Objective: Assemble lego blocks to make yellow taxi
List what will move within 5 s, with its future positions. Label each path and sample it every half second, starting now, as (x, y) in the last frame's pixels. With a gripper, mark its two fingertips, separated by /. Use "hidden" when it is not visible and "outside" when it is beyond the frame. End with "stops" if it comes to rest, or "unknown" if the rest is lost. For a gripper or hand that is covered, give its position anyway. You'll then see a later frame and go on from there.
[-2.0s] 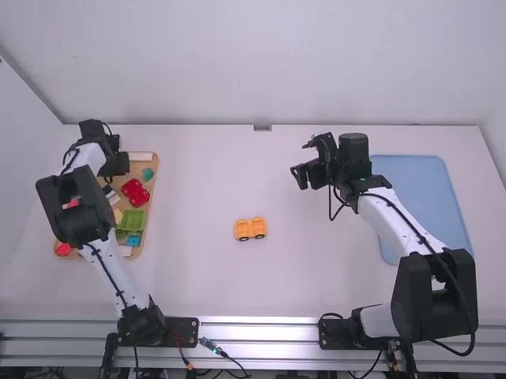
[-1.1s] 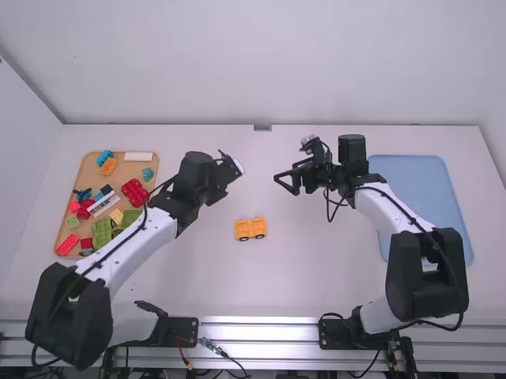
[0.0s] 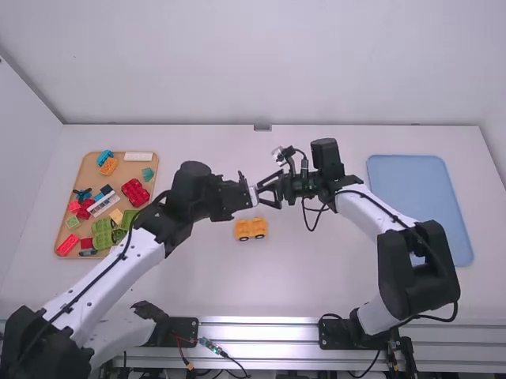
yellow lego brick: hidden hidden hidden hidden hidden hidden (269, 188) (272, 195) (269, 198) stops
robot's left gripper: (242, 186)/(243, 193) (247, 185)/(249, 192) (255, 182)/(257, 189) (254, 181)/(255, 187) (254, 179)/(256, 185) (254, 174)/(258, 189) (245, 183)/(252, 208) (246, 171)/(250, 203) (258, 185)/(256, 214) (265, 191)/(264, 211) (264, 192)/(263, 209)
robot's right gripper: (251, 197)/(257, 186) (251, 191)/(261, 182) (252, 186)/(263, 180) (250, 186)/(256, 182) (250, 185)/(255, 181) (251, 184)/(255, 181) (263, 184)/(268, 180) (268, 198)/(270, 190) (268, 203)/(268, 193) (267, 204)/(268, 194) (264, 206)/(264, 196)

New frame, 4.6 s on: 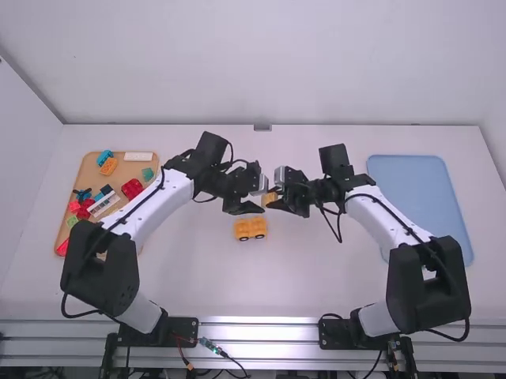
yellow lego brick: (270, 199) (268, 198) (267, 198) (264, 200) (246, 211) (229, 222) (215, 231) (217, 235) (214, 235) stops
robot's left gripper: (264, 191)/(263, 210) (263, 194)/(263, 209) (264, 198)/(263, 205) (264, 197)/(263, 204) (248, 203)/(249, 210) (210, 222)/(211, 229) (211, 227)/(212, 234) (213, 232)/(213, 238) (208, 230)/(209, 240) (203, 220)/(209, 248) (206, 203)/(208, 237)
robot's right gripper: (267, 204)/(268, 194) (264, 207)/(264, 197) (265, 206)/(265, 196) (264, 210)/(264, 190) (270, 213)/(272, 180) (276, 209)/(280, 177) (273, 211)/(277, 179) (271, 213)/(275, 181) (273, 212)/(277, 180) (273, 213)/(278, 181) (271, 219)/(273, 187)

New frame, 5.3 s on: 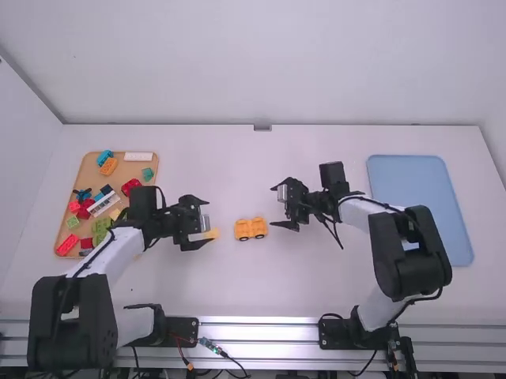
robot's left gripper: (209, 203)/(213, 236) (215, 213)/(220, 245) (216, 216)/(222, 245) (215, 214)/(220, 244) (215, 218)/(219, 244) (214, 221)/(218, 242) (214, 223)/(217, 240) (216, 225)/(218, 241) (214, 226)/(216, 237) (215, 227)/(216, 235) (216, 224)/(218, 232)
robot's right gripper: (270, 223)/(271, 191) (261, 227)/(259, 195) (259, 235)/(257, 204) (255, 243)/(252, 213) (246, 247)/(247, 216) stops

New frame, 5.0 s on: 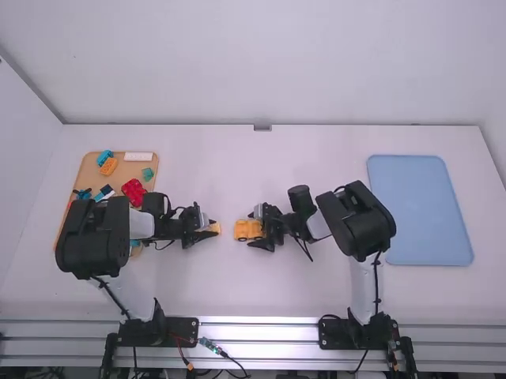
yellow lego brick: (213, 228) (227, 222) (241, 224) (243, 226) (243, 228) (243, 228) (242, 229) (242, 229) (242, 229) (244, 227) (245, 225)
robot's left gripper: (216, 224)/(218, 232) (230, 216)/(231, 225) (246, 220)/(246, 229) (245, 222)/(246, 231) (245, 223)/(245, 231) (244, 224)/(245, 232) (247, 216)/(248, 237) (238, 212)/(239, 223) (247, 227)/(247, 227) (249, 226)/(249, 226) (251, 223)/(251, 223)
robot's right gripper: (248, 244)/(249, 217) (248, 239)/(249, 219) (249, 237)/(249, 220) (249, 238)/(249, 221) (249, 239)/(249, 222) (249, 239)/(249, 222) (249, 239)/(249, 222) (249, 239)/(249, 222) (249, 239)/(249, 222) (250, 238)/(250, 221) (253, 234)/(254, 217)

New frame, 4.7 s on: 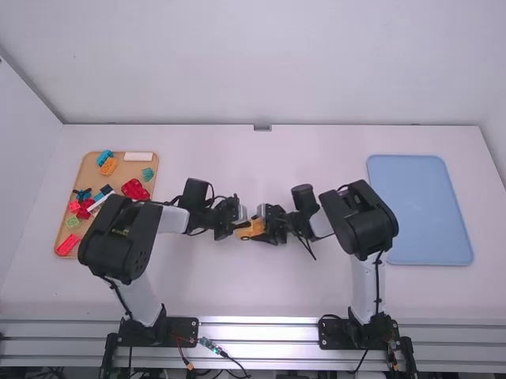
yellow lego car base: (253, 228) (254, 226) (255, 223) (257, 221) stops
yellow lego brick: (244, 227) (245, 223) (246, 220) (249, 218) (252, 216) stops
robot's left gripper: (250, 226)/(250, 226) (251, 222)/(251, 222) (242, 205)/(242, 205) (213, 161)/(215, 166) (203, 150)/(216, 176) (174, 142)/(192, 160) (152, 152)/(177, 161) (136, 161)/(165, 161) (109, 194)/(136, 178) (100, 200)/(125, 180) (104, 210)/(125, 191)
robot's right gripper: (251, 237)/(251, 220) (253, 233)/(254, 216) (252, 230)/(253, 212) (254, 227)/(256, 211) (260, 230)/(265, 204) (269, 235)/(275, 209) (285, 218)/(303, 193) (295, 193)/(322, 176) (294, 178)/(321, 162) (293, 177)/(318, 157) (293, 176)/(318, 155)

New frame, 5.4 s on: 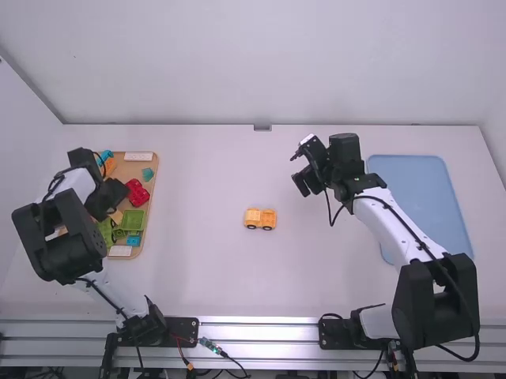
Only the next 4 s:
yellow lego brick: (116, 216) (116, 216) (116, 216) (116, 217) (116, 215) (117, 209) (117, 203) (119, 197) hidden
robot's left gripper: (107, 215)/(125, 197) (109, 217)/(127, 200) (109, 219)/(126, 202) (109, 223)/(125, 208) (111, 222)/(126, 207) (114, 217)/(122, 209) (110, 205)/(114, 202) (131, 180)/(137, 177) (253, 177)/(257, 182)
robot's right gripper: (293, 176)/(318, 155) (293, 176)/(318, 155) (293, 177)/(318, 156) (293, 177)/(318, 156) (293, 177)/(318, 156) (293, 177)/(318, 156) (293, 177)/(318, 156) (293, 173)/(319, 153) (327, 164)/(360, 161)

